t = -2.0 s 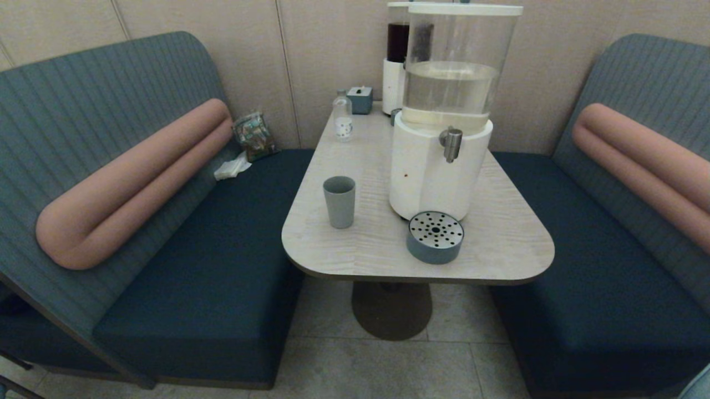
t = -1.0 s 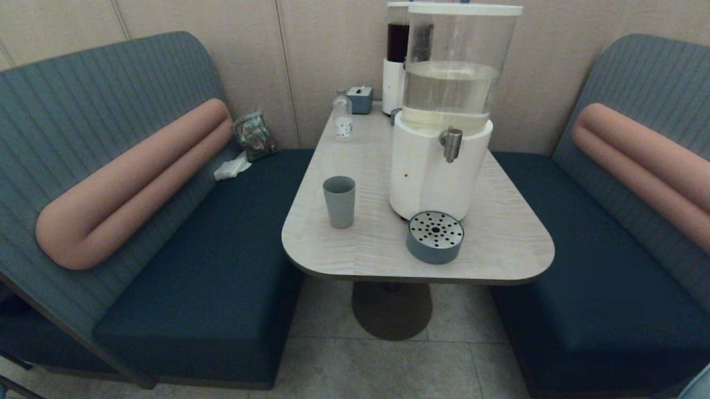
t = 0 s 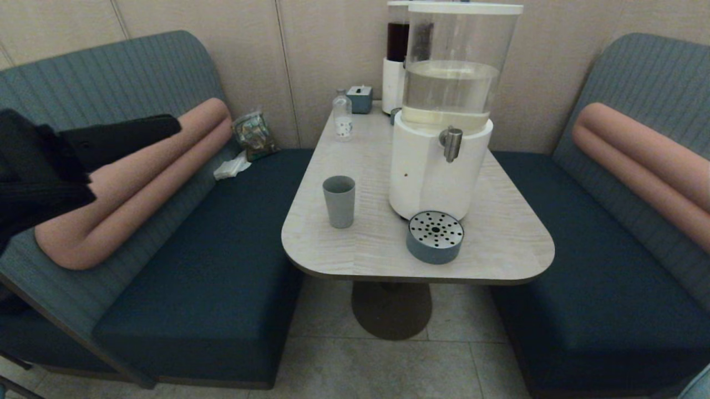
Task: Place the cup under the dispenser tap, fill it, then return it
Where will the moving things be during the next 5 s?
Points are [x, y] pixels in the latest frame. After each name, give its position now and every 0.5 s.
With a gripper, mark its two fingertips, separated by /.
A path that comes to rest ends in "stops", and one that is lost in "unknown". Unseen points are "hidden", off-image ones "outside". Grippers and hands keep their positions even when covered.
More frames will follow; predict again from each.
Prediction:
left gripper: [172, 116]/[181, 126] [247, 179]/[265, 195] [268, 195]/[294, 218] [288, 194]/[312, 215] [307, 193]/[330, 212] [321, 192]/[343, 209] [326, 192]/[348, 209] [329, 191]/[351, 208] stops

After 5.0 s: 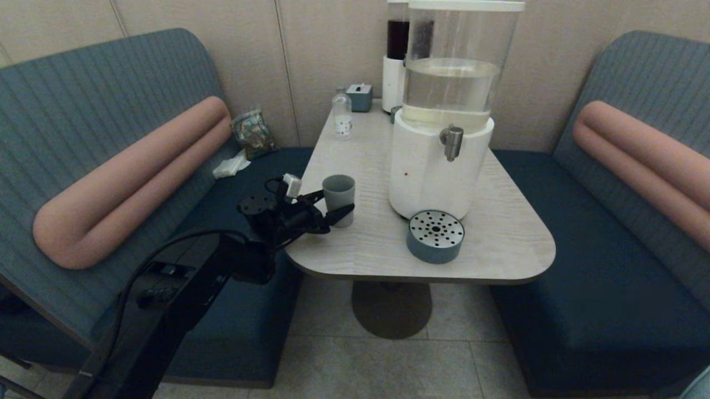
grey cup: [339, 202] [339, 202] [337, 199] [337, 199] [368, 187] [399, 189] [413, 193] [422, 202] [426, 206] stops
left gripper: [333, 191]/[355, 206] [332, 189]/[355, 204] [335, 192]/[351, 200] [335, 190]/[351, 199] [365, 177]/[385, 188] [396, 179]/[416, 191] [410, 183]/[429, 195] [419, 192]/[438, 206] [422, 195]/[441, 210] stops

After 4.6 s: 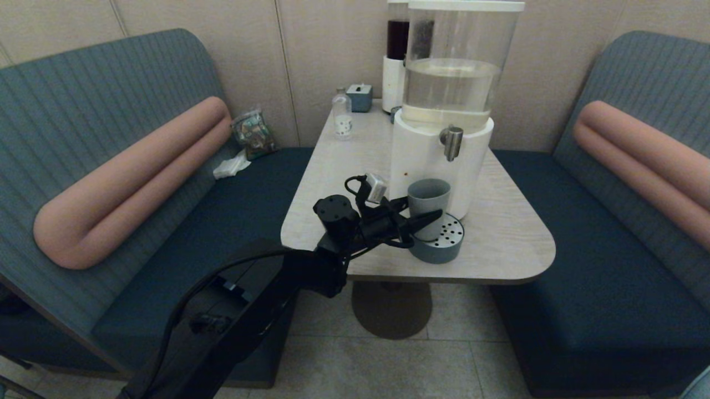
grey cup: [428, 208] [430, 208] [431, 208] [432, 209] [433, 209] [433, 209] [433, 209] [433, 209] [433, 209] [435, 216] [439, 231]
metal tap lever: [453, 135] [453, 135] [453, 135] [453, 135] [453, 135] [453, 135] [453, 135] [453, 135] [453, 135] [457, 140] [465, 149]
left gripper: [425, 197]/[443, 212] [424, 196]/[444, 213] [423, 194]/[446, 214] [420, 192]/[445, 214] [418, 190]/[443, 214] [398, 182]/[425, 206] [344, 141]/[371, 158] [256, 97]/[269, 107] [137, 82]/[151, 93] [108, 76]/[122, 88] [103, 74]/[118, 85]

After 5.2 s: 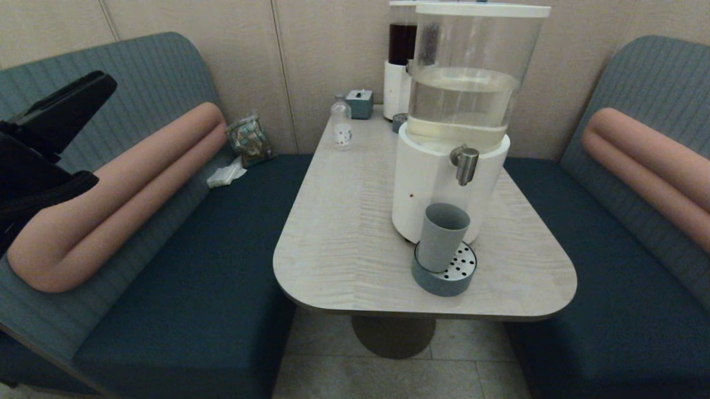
grey cup: [442, 237] [446, 247] [448, 253] stops
metal tap lever: [468, 154] [474, 162] [478, 166] stops
left gripper: [101, 72]/[115, 84] [103, 73]/[117, 86] [106, 76]/[121, 87] [29, 60]/[48, 75] outside outside outside outside outside outside outside
right gripper: outside outside outside outside outside outside outside outside [708, 109]/[709, 103] [588, 141]/[588, 136] [509, 158]/[509, 154]

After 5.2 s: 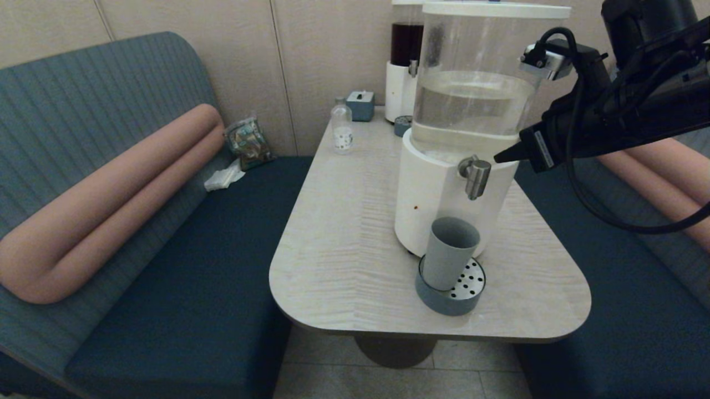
right gripper: [495, 160]/[495, 155] [479, 164]/[479, 159] [469, 161]/[469, 157] [461, 159]/[461, 154] [509, 152]/[509, 148] [571, 144]/[572, 140] [637, 170]/[638, 165] [636, 198]/[637, 193] [533, 162]/[533, 158] [481, 154]/[481, 150] [462, 159]/[462, 154]

